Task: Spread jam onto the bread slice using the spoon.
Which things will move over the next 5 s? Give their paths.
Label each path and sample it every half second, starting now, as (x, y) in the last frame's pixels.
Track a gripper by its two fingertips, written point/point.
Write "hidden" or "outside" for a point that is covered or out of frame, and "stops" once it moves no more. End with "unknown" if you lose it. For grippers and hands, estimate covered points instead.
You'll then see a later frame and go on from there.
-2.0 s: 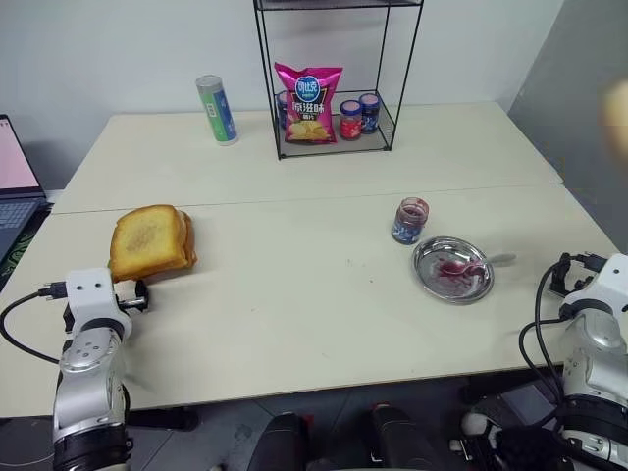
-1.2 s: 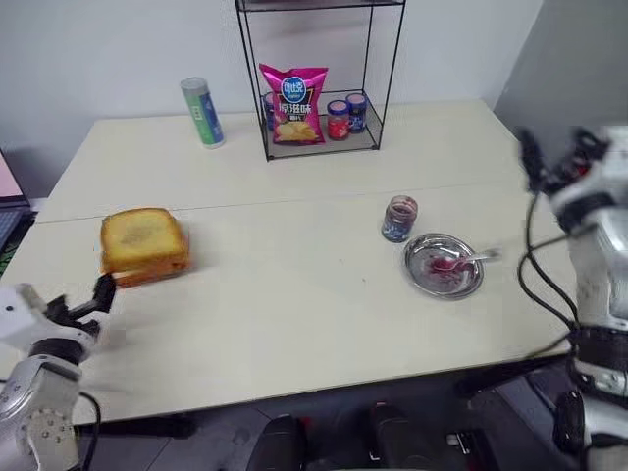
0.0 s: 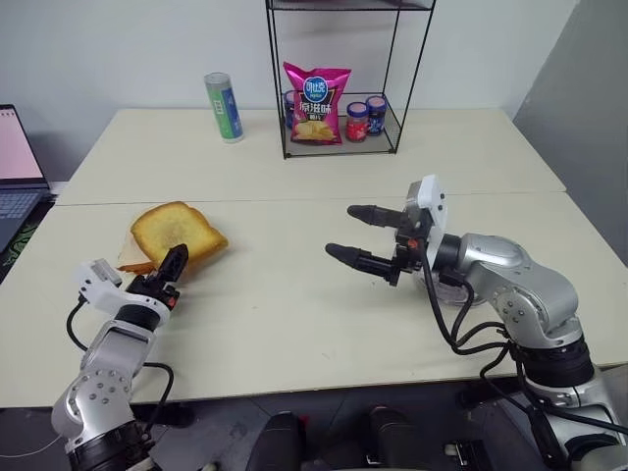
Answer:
toasted bread slice: (179, 236) (182, 235) (255, 201) (329, 267) (334, 271) stops
metal spoon: hidden hidden (476, 265) hidden hidden hidden (476, 265) (476, 265) (476, 265) (477, 267) (479, 243)
left gripper: (184, 244)/(180, 257) (178, 252)/(177, 260) (242, 216)/(238, 225) (312, 281)/(306, 286) (310, 284)/(297, 286) (318, 282)/(297, 266) (381, 282)/(364, 235) (389, 295)/(375, 248) (388, 296)/(372, 250) (384, 295)/(367, 250) (381, 282)/(361, 239)
right gripper: (326, 247)/(347, 210) (327, 244)/(349, 208) (361, 228)/(387, 195) (372, 257)/(397, 224) (376, 250)/(402, 218) (411, 252)/(439, 234) (487, 273)/(519, 287) (499, 249)/(508, 265) (497, 236)/(502, 261) (500, 243)/(501, 261) (507, 220)/(509, 235)

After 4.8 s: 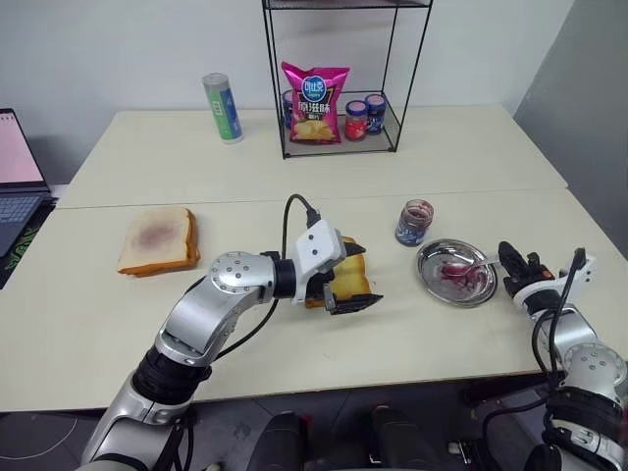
metal spoon: (477, 264) (483, 211) (448, 174) (438, 188) (427, 201) (428, 202) (436, 194) (442, 193) (444, 189) (414, 202) (377, 219)
left gripper: (384, 295)/(366, 250) (378, 263)/(354, 222) (381, 237)/(352, 202) (378, 240)/(349, 205) (375, 242)/(346, 207) (374, 242)/(345, 207) (375, 240)/(346, 205) (375, 240)/(346, 205) (376, 240)/(348, 205) (353, 260)/(324, 225) (324, 285)/(293, 250)
right gripper: (502, 243)/(503, 258) (515, 184)/(516, 200) (473, 135)/(473, 153) (451, 155)/(453, 172) (429, 175)/(434, 191) (435, 176)/(438, 192) (459, 166)/(459, 182) (467, 163)/(467, 179) (470, 161)/(470, 176) (432, 172)/(435, 187) (383, 187)/(390, 201)

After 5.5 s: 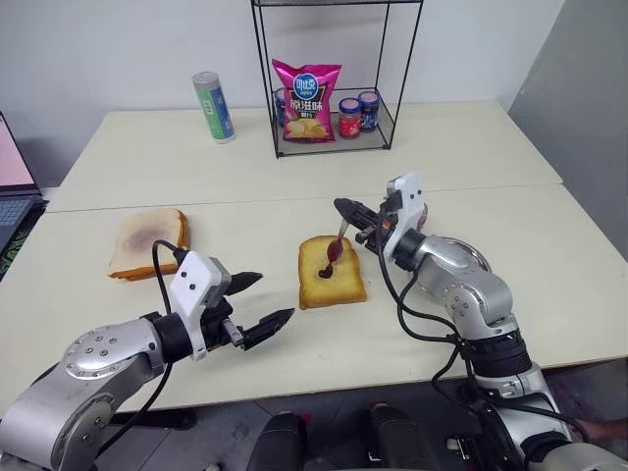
metal spoon: (339, 236) (342, 239) (342, 247) (342, 254) (349, 242) (333, 244) (342, 254) (346, 246) (357, 256) (397, 230) (453, 227)
left gripper: (294, 309)/(263, 275) (296, 307)/(265, 273) (297, 305)/(265, 270) (297, 302)/(266, 268) (298, 302)/(268, 267) (297, 295)/(266, 262) (297, 296)/(266, 262) (297, 293)/(267, 260) (299, 292)/(269, 258) (322, 285)/(298, 245) (366, 289)/(351, 242)
right gripper: (335, 201)/(344, 215) (342, 204)/(350, 218) (347, 212)/(354, 226) (352, 220)/(357, 235) (360, 210)/(365, 225) (343, 212)/(348, 227) (350, 221)/(356, 235) (357, 211)/(363, 224) (364, 223)/(372, 237) (411, 191)/(418, 209) (474, 188)/(478, 208)

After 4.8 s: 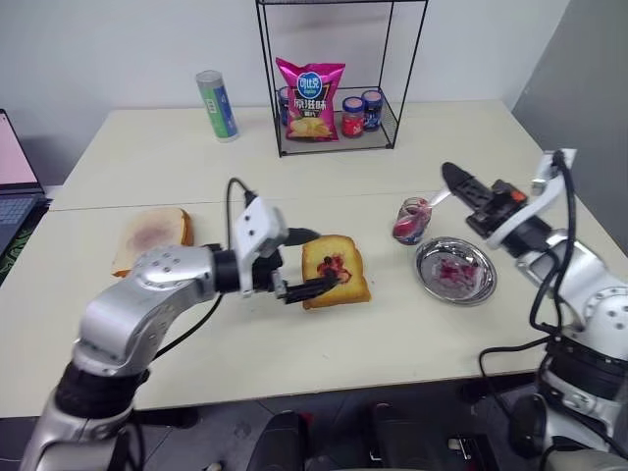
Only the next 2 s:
metal spoon: (425, 208) (495, 255) (486, 258) (471, 264) (458, 266)
left gripper: (339, 280)/(320, 235) (406, 304)/(397, 254) (399, 304)/(389, 256) (384, 296)/(372, 250) (368, 288)/(355, 243)
right gripper: (444, 165)/(450, 185) (519, 224)/(520, 241) (513, 223)/(515, 243) (520, 208)/(523, 231) (530, 194)/(533, 211)

